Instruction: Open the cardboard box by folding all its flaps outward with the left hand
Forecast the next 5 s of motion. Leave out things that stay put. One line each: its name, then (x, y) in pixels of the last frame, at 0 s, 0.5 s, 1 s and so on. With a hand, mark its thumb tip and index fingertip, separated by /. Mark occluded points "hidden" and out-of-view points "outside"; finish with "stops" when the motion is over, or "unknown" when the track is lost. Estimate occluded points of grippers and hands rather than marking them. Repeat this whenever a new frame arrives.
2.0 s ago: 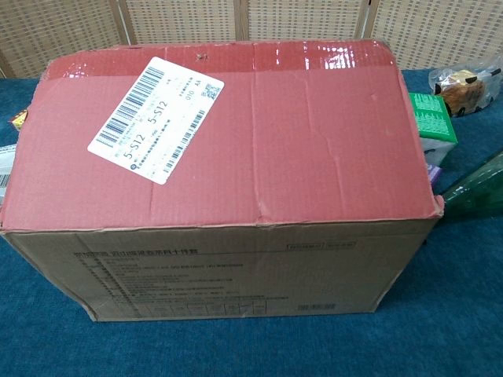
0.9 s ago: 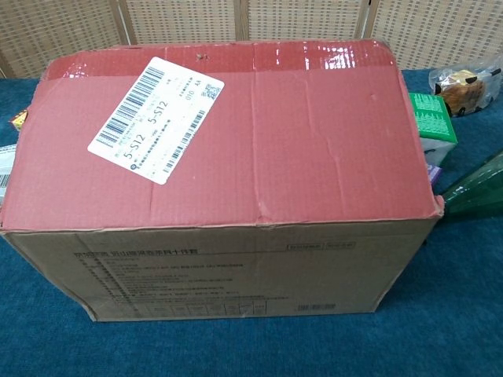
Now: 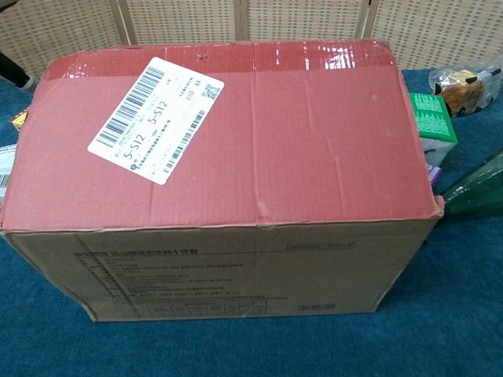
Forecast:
red and brown cardboard box: (223, 177) (223, 177) (225, 160) (225, 160) (225, 160) (225, 160) (224, 168) stops
five-fingered robot hand: (69, 104)/(86, 0) (93, 79)/(118, 0) (115, 53)/(133, 0) (124, 13)/(145, 0) outside outside (31, 0)/(152, 8) (118, 29)/(150, 2) (110, 49)/(141, 9) (127, 40)/(158, 13) (138, 55)/(170, 14)

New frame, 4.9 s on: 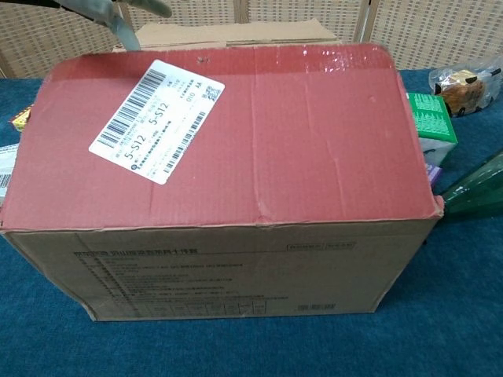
red and brown cardboard box: (224, 170) (224, 170) (225, 161) (230, 155) (241, 153) (245, 153) (248, 153) (233, 217) (222, 212) stops
five-fingered robot hand: (139, 57)/(170, 13) (132, 50)/(173, 19) outside outside outside outside outside (38, 185)/(246, 118) (36, 122)/(212, 120) (91, 136)/(199, 59) (144, 116)/(212, 13)

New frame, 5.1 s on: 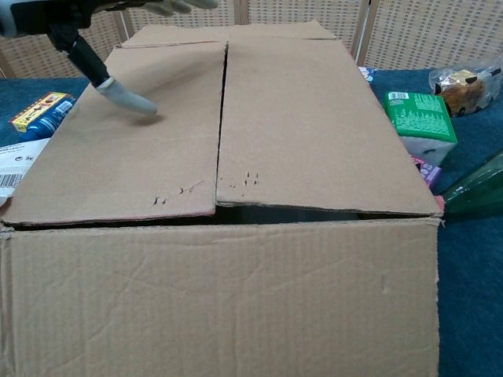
red and brown cardboard box: (222, 212) (222, 212) (222, 212) (223, 210) (226, 206) (245, 197) (247, 197) (238, 209) stops
five-fingered robot hand: (155, 110)/(216, 4) (222, 108)/(273, 0) (242, 109)/(297, 7) (275, 75)/(326, 0) (352, 12)/(401, 0) (397, 0)/(440, 0) (401, 13)/(448, 0) (300, 64)/(343, 14) (251, 79)/(275, 45) (276, 89)/(261, 74) (279, 120)/(260, 102)

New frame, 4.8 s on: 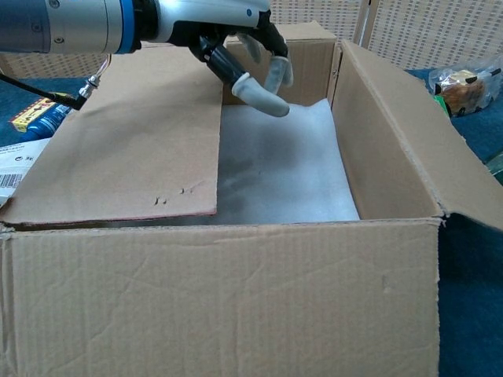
red and brown cardboard box: (238, 209) (238, 209) (237, 208) (236, 206) (232, 202) (228, 198) (227, 198) (229, 202) (232, 206) stops
five-fingered robot hand: (287, 111)/(268, 94) (268, 134)/(247, 113) (254, 106)/(229, 86) (228, 66)/(203, 47) outside outside outside outside outside outside outside

